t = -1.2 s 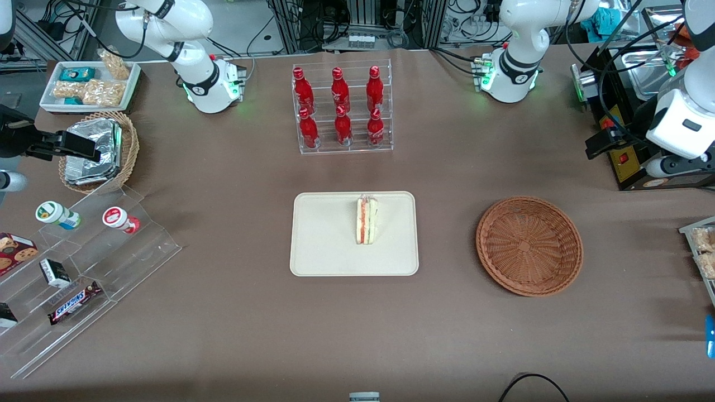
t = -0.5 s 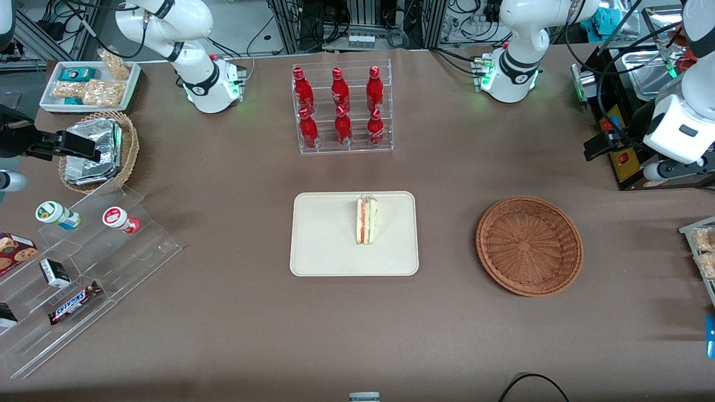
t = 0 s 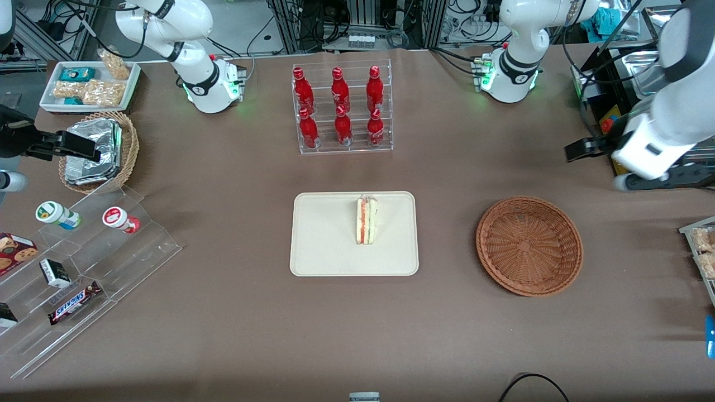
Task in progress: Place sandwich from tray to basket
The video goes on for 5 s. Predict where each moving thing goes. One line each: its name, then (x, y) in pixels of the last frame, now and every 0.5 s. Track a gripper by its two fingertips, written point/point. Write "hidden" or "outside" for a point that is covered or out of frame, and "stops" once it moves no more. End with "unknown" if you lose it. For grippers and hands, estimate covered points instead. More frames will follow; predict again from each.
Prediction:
triangular wrapped sandwich: (365, 220) (365, 220) (365, 220) (365, 220) (365, 220) (365, 220) (366, 221) (381, 237) (485, 250) (503, 249) (522, 248)
gripper: (569, 158)/(612, 150) (517, 166)/(559, 163) (477, 179)/(516, 179) (406, 195)/(440, 196) (363, 201)/(394, 202) (355, 203)/(384, 202) (358, 210)/(375, 209) (377, 225)/(383, 224) (487, 241)/(492, 238) (530, 241)/(534, 238) (532, 240)/(543, 230)

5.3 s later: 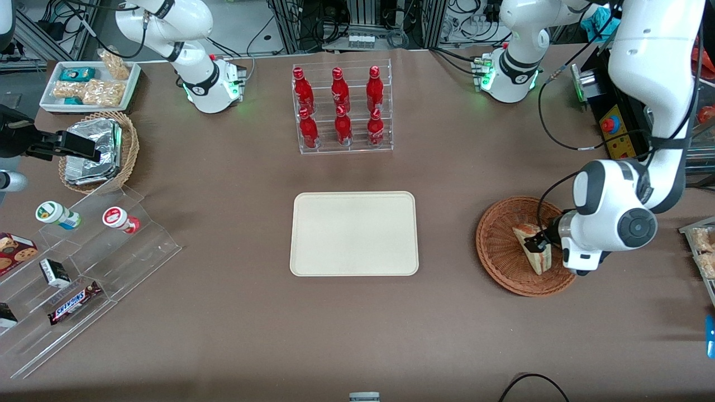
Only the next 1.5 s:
gripper: (529, 240)/(551, 221) (557, 213)/(589, 196) (597, 158)/(641, 147) (603, 141)/(650, 131)

